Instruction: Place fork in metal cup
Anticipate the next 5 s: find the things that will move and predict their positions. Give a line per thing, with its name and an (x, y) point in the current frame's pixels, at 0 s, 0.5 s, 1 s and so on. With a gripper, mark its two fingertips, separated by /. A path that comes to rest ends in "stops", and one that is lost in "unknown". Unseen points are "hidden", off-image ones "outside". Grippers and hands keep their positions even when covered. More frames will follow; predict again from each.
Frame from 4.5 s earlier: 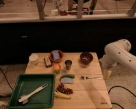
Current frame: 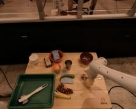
metal fork: (90, 78) (90, 78) (90, 77) (91, 75) stops
robot's right gripper: (90, 86)/(85, 73) (89, 86)/(84, 73) (88, 84)/(85, 77) (87, 80)/(86, 79) (86, 77)/(86, 76) (84, 75)/(83, 73) (85, 76)/(82, 70) (89, 79)/(85, 67) (90, 80)/(87, 68) (91, 81)/(89, 70) (91, 79)/(90, 73)

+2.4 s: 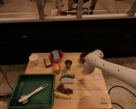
metal fork: (91, 75) (91, 75) (91, 75) (91, 75) (91, 75) (91, 75) (91, 75) (89, 74) (87, 72) (85, 71) (83, 70)
robot's right gripper: (85, 75)/(84, 74) (84, 75)/(82, 71) (88, 78)/(84, 67) (89, 80)/(87, 68) (90, 81)/(88, 69) (91, 79)/(90, 72) (91, 76)/(91, 75) (91, 76)/(91, 75) (91, 76)/(91, 76) (90, 74)/(90, 73) (86, 72)/(86, 71)

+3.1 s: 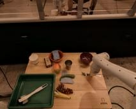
metal fork: (91, 75) (89, 73) (87, 72) (85, 71) (83, 69) (81, 68) (79, 67) (77, 65) (75, 64) (73, 63) (71, 61)
robot's right gripper: (91, 76)/(91, 75) (91, 76)/(91, 76) (91, 76)/(91, 75) (89, 74)/(89, 73) (86, 72)/(85, 71) (82, 70)/(82, 69) (79, 69)/(79, 68) (76, 67)/(76, 66) (74, 66)/(73, 66) (71, 65)/(71, 65) (69, 64)/(69, 64)

